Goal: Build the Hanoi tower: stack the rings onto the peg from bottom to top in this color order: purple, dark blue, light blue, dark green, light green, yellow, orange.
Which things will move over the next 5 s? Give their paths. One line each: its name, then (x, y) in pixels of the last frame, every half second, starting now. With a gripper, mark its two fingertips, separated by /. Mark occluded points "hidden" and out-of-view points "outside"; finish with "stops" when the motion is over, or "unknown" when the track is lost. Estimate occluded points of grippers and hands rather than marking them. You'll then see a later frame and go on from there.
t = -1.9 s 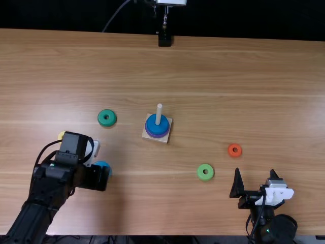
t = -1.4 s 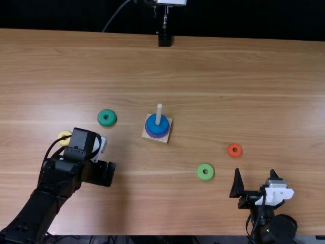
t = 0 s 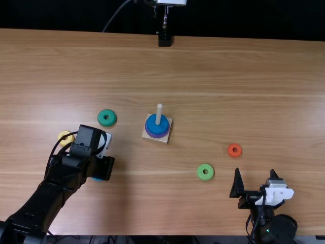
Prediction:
light blue ring: (101, 172) hidden hidden hidden hidden hidden hidden (89, 167) hidden hidden hidden
robot's left gripper: (92, 163)/(110, 167) (88, 167)/(111, 173) (85, 168)/(112, 174) (85, 168)/(113, 175) (86, 168)/(111, 174) (88, 169)/(109, 175) (88, 173)/(107, 177) (82, 170)/(103, 175) (83, 143)/(105, 150) (104, 124)/(126, 132) (129, 109)/(150, 118)

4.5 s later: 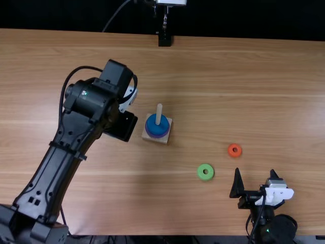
robot's left gripper: (105, 122)/(128, 131) (130, 108)/(152, 117) (140, 100)/(162, 108) (146, 100)/(167, 108) (147, 100)/(168, 108) (151, 100)/(172, 109) (150, 101)/(171, 110) (150, 103)/(171, 111) (144, 106)/(171, 117) (139, 82)/(170, 92) (106, 83)/(139, 89)

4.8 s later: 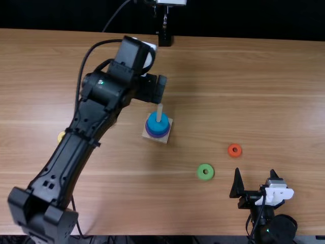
dark green ring: hidden hidden hidden (107, 118) (107, 118) (107, 118) (107, 118) (109, 118) (110, 105) (105, 94) hidden
robot's left gripper: (127, 75)/(160, 84) (81, 99)/(115, 101) (76, 116)/(108, 121) (87, 111)/(116, 119) (89, 114)/(117, 121) (91, 115)/(119, 122) (95, 117)/(121, 124) (100, 119)/(118, 123) (101, 104)/(119, 109) (95, 92)/(115, 97) (120, 90)/(140, 98)

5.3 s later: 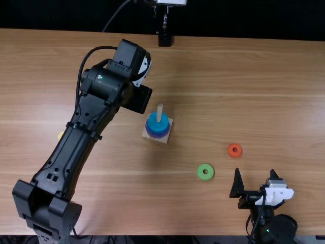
robot's left gripper: (124, 92)/(144, 99) (134, 98)/(154, 106) (142, 98)/(162, 107) (146, 101)/(165, 110) (149, 103)/(168, 112) (147, 103)/(169, 114) (145, 98)/(173, 111) (105, 68)/(140, 76) (48, 100)/(86, 100) (39, 143)/(77, 141) (43, 162)/(79, 161)

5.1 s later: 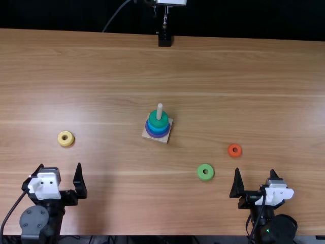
robot's left gripper: (44, 164)/(80, 163) (47, 168)/(81, 167) (48, 168)/(82, 168) (51, 171)/(85, 172) stops
robot's right gripper: (237, 169)/(270, 169) (237, 169)/(270, 169) (237, 169)/(271, 169) (237, 169)/(270, 169) (237, 169)/(270, 169) (237, 169)/(270, 169) (237, 169)/(271, 169) (259, 156)/(300, 157) (233, 142)/(272, 135) (200, 146)/(232, 142) (194, 156)/(223, 158)

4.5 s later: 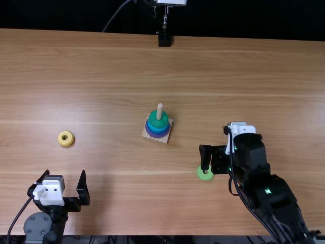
robot's right gripper: (199, 146)/(231, 143) (194, 158)/(223, 159) (194, 165)/(222, 167) (192, 176)/(221, 176) (192, 173)/(221, 173) (206, 171)/(222, 170) (203, 161)/(220, 161) (191, 147)/(210, 146) (167, 129)/(186, 126) (159, 110)/(178, 107) (153, 100)/(172, 97)

